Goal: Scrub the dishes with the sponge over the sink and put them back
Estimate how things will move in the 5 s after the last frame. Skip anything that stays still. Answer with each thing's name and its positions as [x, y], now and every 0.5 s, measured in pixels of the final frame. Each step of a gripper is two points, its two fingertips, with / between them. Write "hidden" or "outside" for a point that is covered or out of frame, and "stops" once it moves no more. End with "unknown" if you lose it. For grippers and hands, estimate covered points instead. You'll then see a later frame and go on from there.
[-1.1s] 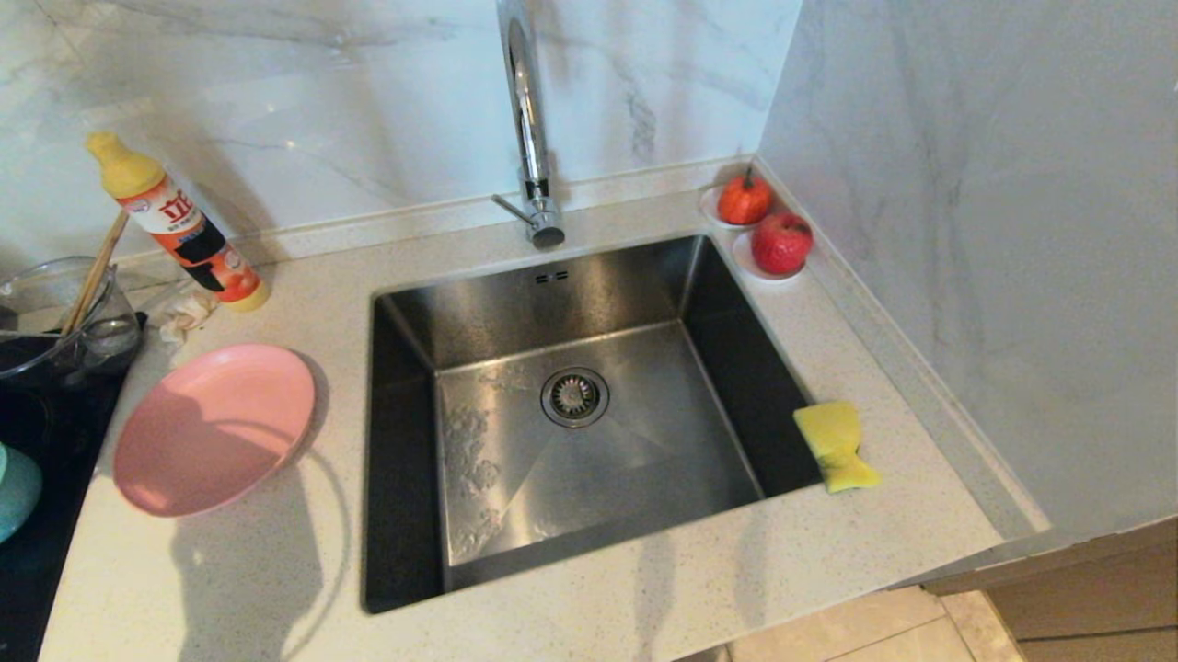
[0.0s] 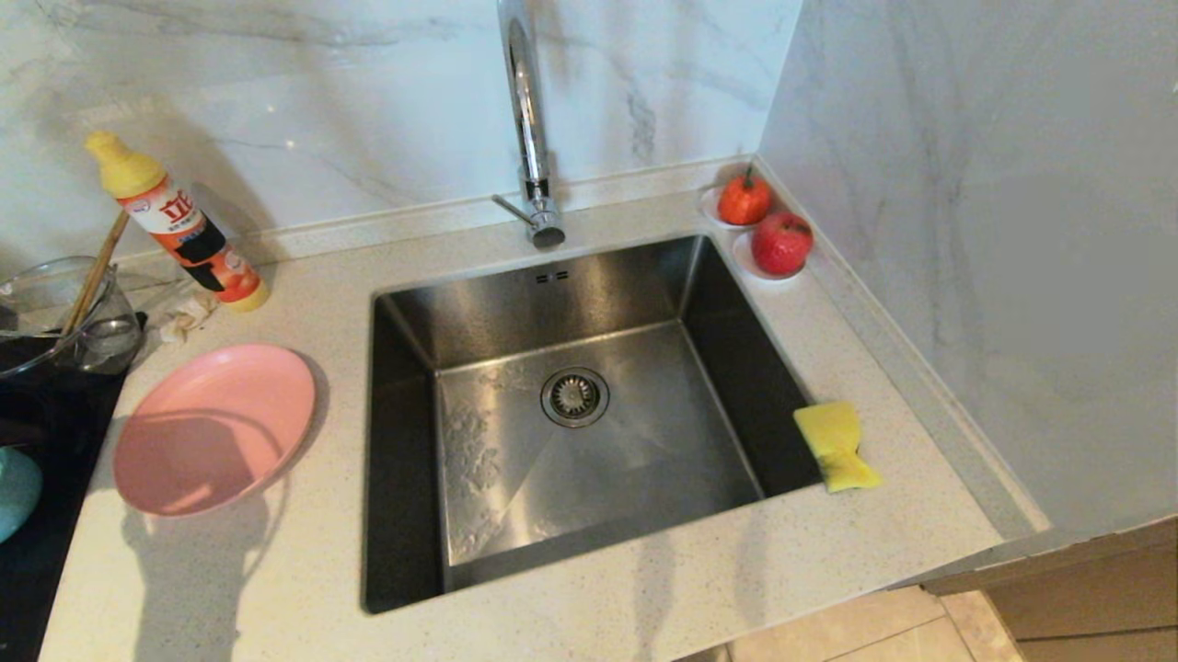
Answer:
blue bowl: [4, 493] [4, 493] [4, 493] [4, 493] [4, 493] [6, 485] [5, 469] [6, 446] [27, 414] [131, 385] [186, 371]
robot's left gripper: outside/[31, 429] outside/[46, 405] outside/[63, 417] [0, 462]/[90, 435] [8, 465]/[97, 439] [28, 462]/[76, 448] [44, 452]/[47, 452] [11, 435]/[14, 434] [83, 393]/[87, 393] [200, 374]/[203, 374] [250, 362]/[253, 362]

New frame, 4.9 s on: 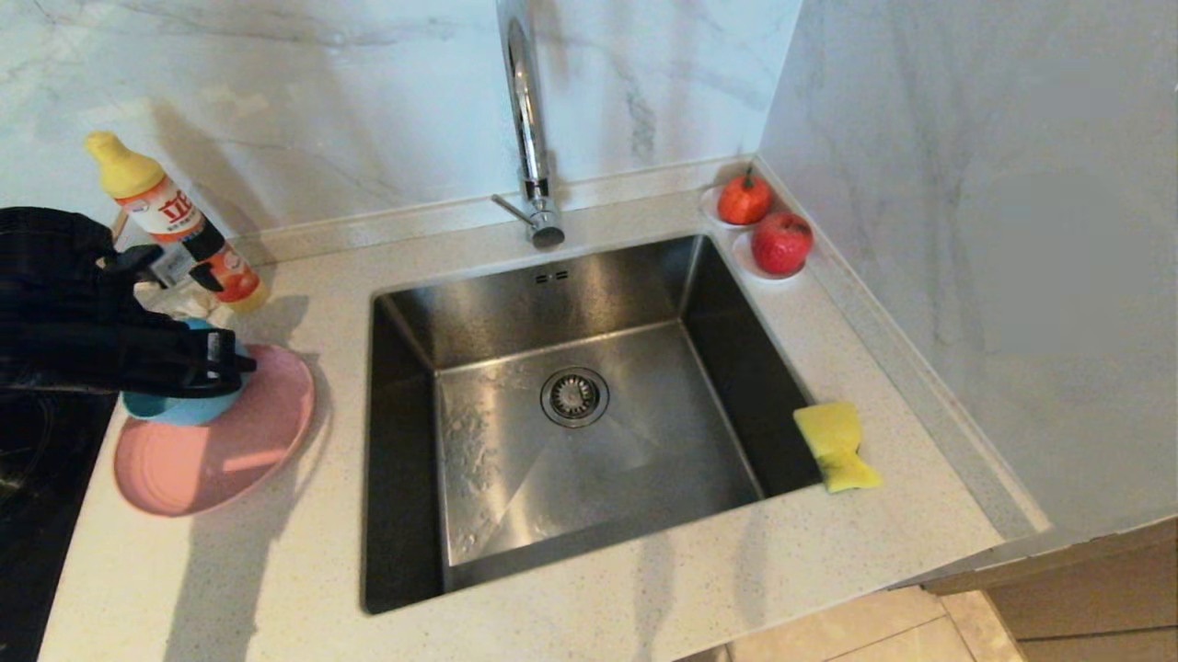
blue bowl: [182, 371] [208, 370] [193, 383] [183, 401] [188, 395] stops
robot's left gripper: [245, 362]/[247, 362] [273, 366]/[276, 366] [258, 379]/[261, 379] [252, 400]/[255, 400] [234, 390]/[272, 395] [192, 329]/[267, 325] [121, 218]/[161, 213] outside outside outside outside

